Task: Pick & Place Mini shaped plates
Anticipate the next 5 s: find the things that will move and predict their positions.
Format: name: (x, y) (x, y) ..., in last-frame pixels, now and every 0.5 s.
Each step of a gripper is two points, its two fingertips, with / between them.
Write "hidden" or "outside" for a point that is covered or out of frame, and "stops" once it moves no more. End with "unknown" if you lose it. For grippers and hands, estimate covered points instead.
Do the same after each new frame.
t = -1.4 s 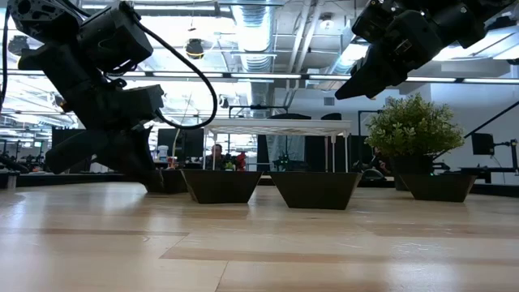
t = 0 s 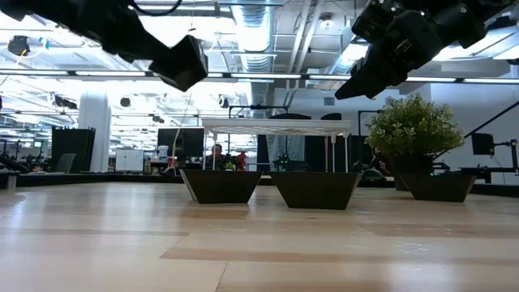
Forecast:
small black plate: (180, 65) (192, 67) (205, 70) (217, 72) (224, 83) (228, 96) (229, 109) (230, 116) stops
robot's left gripper: (177, 68)/(177, 68) (187, 68)/(187, 68) (214, 65)/(214, 65) (220, 73)/(221, 73) (230, 87)/(230, 87) (230, 100)/(230, 101) (231, 100)/(232, 102) (231, 101)/(232, 104) (216, 73)/(217, 73) (201, 90)/(197, 88) (237, 123)/(234, 115)
robot's right gripper: (336, 95)/(336, 95) (336, 95)/(336, 95) (336, 95)/(336, 95) (336, 94)/(336, 94) (336, 94)/(336, 94) (336, 95)/(336, 95) (336, 95)/(336, 95) (336, 95)/(336, 95) (336, 95)/(336, 95) (336, 98)/(336, 98) (343, 104)/(343, 104)

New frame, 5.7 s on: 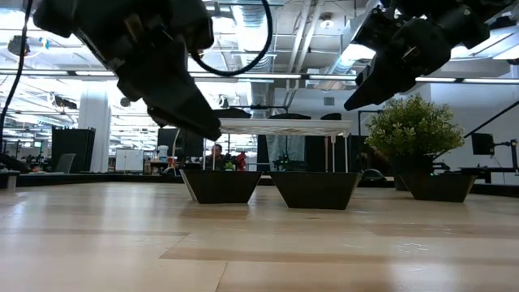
small black plate: (221, 186) (221, 186) (221, 186) (219, 184) (218, 178) (217, 172) (221, 152) (232, 104) (231, 63) (227, 71) (229, 83)
robot's left gripper: (220, 150)/(218, 144) (217, 181)/(217, 182) (209, 189)/(208, 191) (202, 195)/(201, 199) (201, 196)/(199, 200) (201, 193)/(201, 195) (211, 143)/(211, 143) (223, 116)/(223, 116) (224, 58)/(224, 59) (218, 80)/(218, 80) (216, 82)/(216, 82)
robot's right gripper: (346, 106)/(346, 106) (354, 105)/(354, 105) (356, 106)/(356, 106) (356, 106)/(356, 106) (356, 106)/(356, 106) (356, 106)/(356, 106) (357, 106)/(357, 106) (355, 106)/(355, 106) (351, 102)/(351, 102) (348, 98)/(348, 98) (348, 98)/(348, 98)

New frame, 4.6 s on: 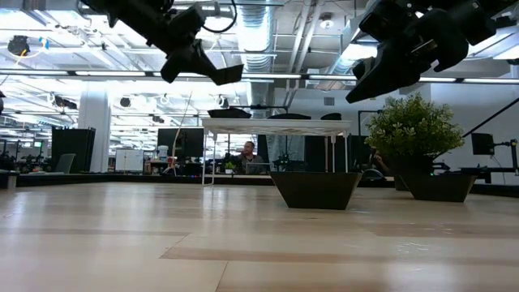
small black plate: (226, 75) (229, 85) (231, 91) (231, 90) (230, 90) (228, 102) (227, 112) stops
robot's left gripper: (217, 83)/(217, 83) (216, 83)/(216, 83) (221, 103)/(221, 104) (223, 100)/(223, 100) (222, 100)/(221, 100) (221, 100)/(220, 102) (221, 97)/(219, 103) (225, 99)/(224, 103) (233, 67)/(227, 68) (285, 82)/(280, 84) (284, 117)/(282, 116)
robot's right gripper: (348, 98)/(348, 98) (348, 98)/(348, 98) (348, 99)/(348, 99) (348, 99)/(348, 99) (347, 98)/(347, 98) (347, 98)/(347, 98) (348, 98)/(348, 98) (348, 97)/(348, 97) (352, 101)/(352, 101) (366, 104)/(366, 104) (374, 110)/(374, 110)

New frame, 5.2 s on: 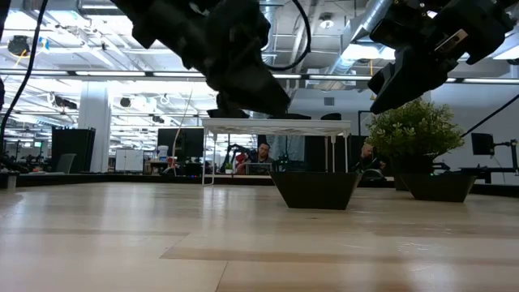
small black plate: (315, 190) (315, 190) (315, 190) (315, 190) (315, 190) (312, 190) (305, 189) (301, 184) (297, 95) (247, 56) (226, 85)
robot's left gripper: (283, 122)/(286, 114) (280, 136)/(286, 127) (275, 144)/(284, 136) (281, 170)/(292, 162) (279, 179)/(291, 170) (276, 194)/(288, 186) (280, 193)/(288, 188) (290, 184)/(291, 184) (291, 110)/(291, 110) (239, 60)/(239, 60) (213, 89)/(213, 89)

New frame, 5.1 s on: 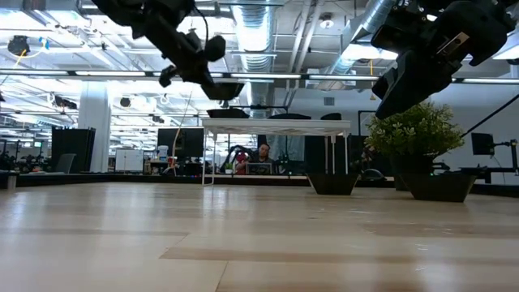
small black plate: (222, 91) (229, 94) (229, 100) (226, 115) stops
robot's left gripper: (212, 93)/(212, 93) (219, 97)/(219, 97) (221, 100)/(223, 98) (220, 100)/(225, 97) (244, 57)/(246, 49) (219, 40)/(221, 30) (220, 41)/(221, 31) (221, 37)/(222, 27) (219, 17)/(218, 7) (204, 21)/(204, 13) (220, 54)/(218, 48)
robot's right gripper: (379, 115)/(379, 115) (379, 115)/(379, 115) (379, 115)/(379, 115) (379, 115)/(379, 115) (379, 115)/(379, 115) (379, 115)/(379, 115) (379, 115)/(379, 115) (379, 115)/(379, 115) (379, 115)/(379, 115) (378, 115)/(378, 115) (343, 76)/(343, 76)

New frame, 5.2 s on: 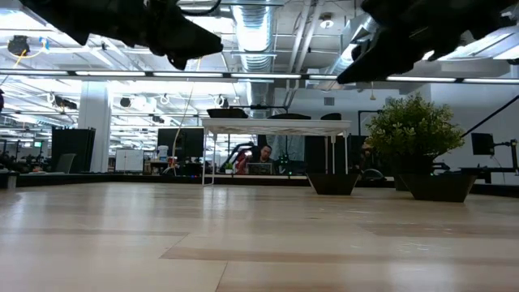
robot's left gripper: (222, 57)/(220, 52) (223, 60)/(221, 56) (252, 71)/(251, 67) (299, 90)/(300, 88) (317, 109)/(320, 108) (332, 144)/(336, 145) (324, 157)/(328, 162) (328, 172)/(332, 176) (323, 179)/(327, 184) (322, 181)/(325, 185) (323, 183)/(323, 184)
robot's right gripper: (339, 79)/(339, 79) (376, 134)/(376, 134) (410, 140)/(405, 144) (435, 146)/(425, 149) (457, 149)/(445, 149) (479, 140)/(463, 139) (460, 125)/(446, 124) stops

